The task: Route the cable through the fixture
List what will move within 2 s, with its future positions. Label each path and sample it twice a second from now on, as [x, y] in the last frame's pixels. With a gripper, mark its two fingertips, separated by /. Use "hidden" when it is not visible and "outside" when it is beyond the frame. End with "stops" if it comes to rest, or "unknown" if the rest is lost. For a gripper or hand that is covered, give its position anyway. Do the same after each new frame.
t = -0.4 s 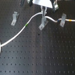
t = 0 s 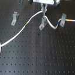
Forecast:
white cable with colored bands: [34, 16] [35, 17] [34, 14] [33, 14] [33, 13]
robot gripper: [43, 17]/[45, 17] [47, 11]/[48, 11] [44, 9]/[45, 8] [43, 10]/[44, 10] [42, 11]/[44, 11]

